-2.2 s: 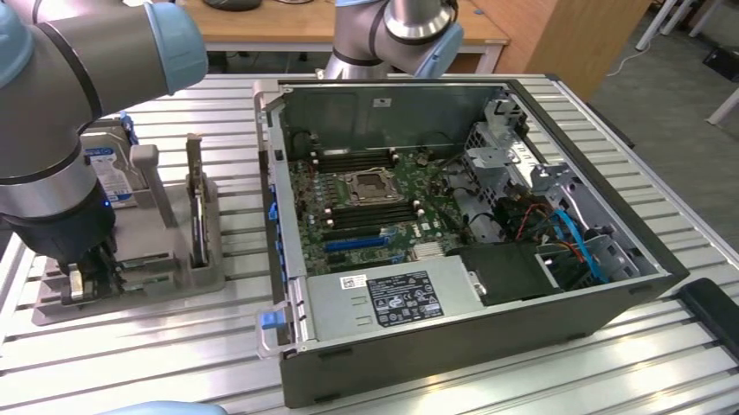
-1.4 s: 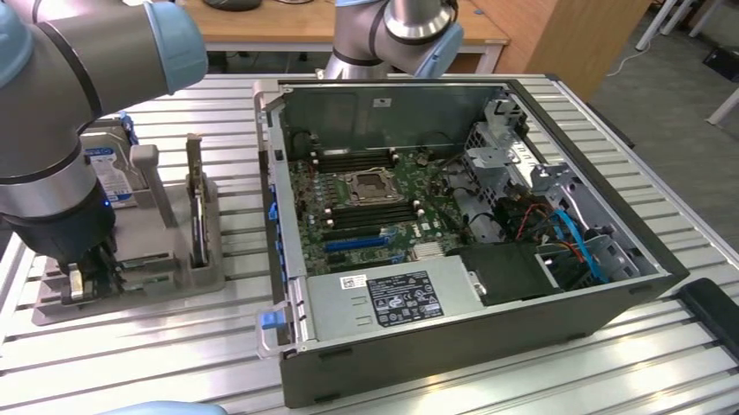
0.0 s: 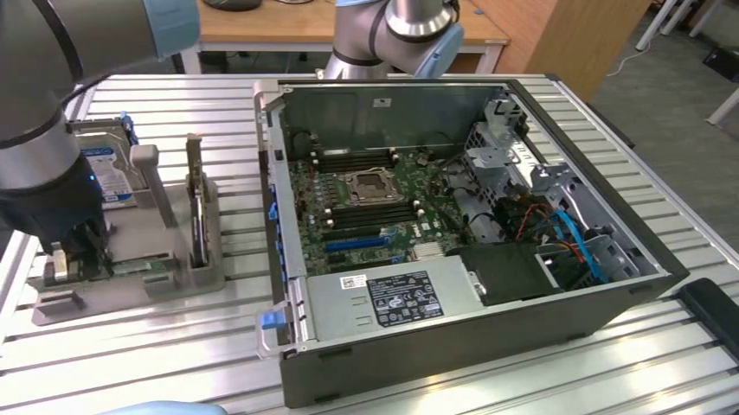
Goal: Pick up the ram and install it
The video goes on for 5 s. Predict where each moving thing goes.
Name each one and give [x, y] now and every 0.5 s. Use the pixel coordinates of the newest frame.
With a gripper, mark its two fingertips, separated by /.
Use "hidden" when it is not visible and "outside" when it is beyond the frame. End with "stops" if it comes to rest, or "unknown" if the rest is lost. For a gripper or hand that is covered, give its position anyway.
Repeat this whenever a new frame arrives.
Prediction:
green RAM stick: [97, 273] [89, 263] [81, 253] [72, 243] [62, 232] [45, 219] [32, 202] [25, 187] [29, 181] [44, 176] [65, 171]
gripper: [102, 273]/[102, 275] [97, 263]/[96, 266] [90, 253]/[89, 255] [83, 241]/[82, 244] [74, 228]/[73, 230] [64, 214]/[64, 217] [54, 200]/[54, 202] [44, 185]/[44, 187] [38, 176]/[37, 178] [39, 175]/[38, 178] [48, 174]/[48, 176]

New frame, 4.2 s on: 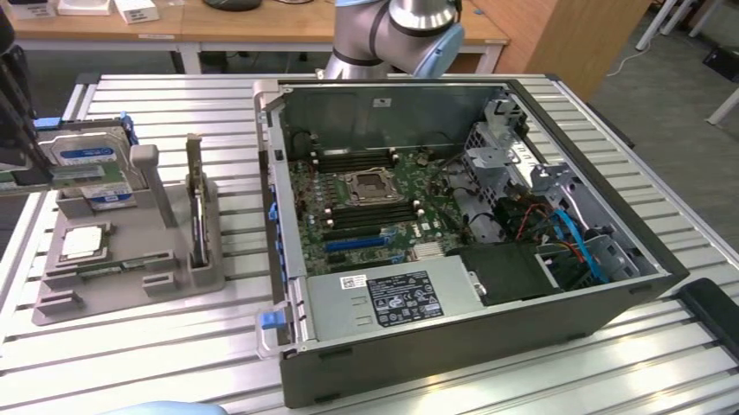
green RAM stick: [31, 179] [53, 174] [74, 169] [95, 164] [118, 160] [142, 156] [164, 153] [185, 150] [205, 148] [224, 146] [243, 143]
gripper: [38, 176]/[37, 178] [41, 175]/[40, 177] [55, 172]/[54, 175] [108, 161]/[108, 164] [127, 158]/[126, 160] [149, 153]/[149, 155] [170, 149]/[170, 151] [191, 146]/[191, 149] [212, 144]/[212, 146] [232, 142]/[232, 144] [250, 139]/[251, 141]

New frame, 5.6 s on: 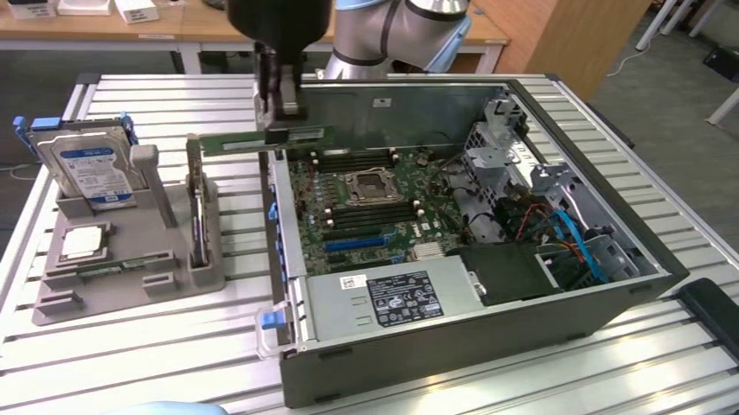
green RAM stick: [267, 141] [285, 138] [303, 136] [319, 134] [333, 132] [346, 130] [361, 128] [378, 124] [389, 123] [399, 122] [405, 120]
gripper: [273, 136]/[274, 138] [291, 134]/[292, 136] [308, 131]/[309, 133] [325, 129]/[326, 131] [340, 127]/[341, 129] [355, 125]/[355, 127] [369, 123]/[370, 125] [384, 121]/[384, 123] [396, 119]/[397, 121] [408, 118]/[408, 120] [412, 117]/[413, 119]

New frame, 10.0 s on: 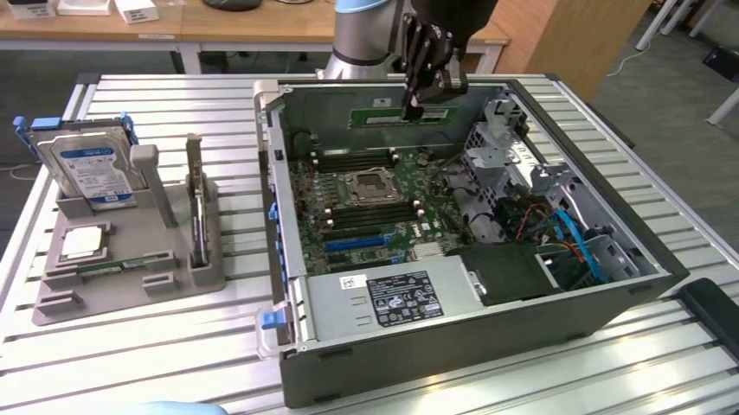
green RAM stick: [400, 118] [400, 119] [399, 125] [397, 131] [396, 137] [396, 142] [395, 146] [394, 149] [393, 152] stops
gripper: [408, 113]/[408, 115] [407, 115]/[408, 117] [406, 121]/[407, 123] [405, 127]/[405, 129] [403, 133]/[404, 135] [402, 139]/[403, 140] [401, 143]/[401, 145] [401, 144]/[401, 146] [400, 145]/[401, 146] [399, 146]/[400, 148] [398, 152]/[399, 153]

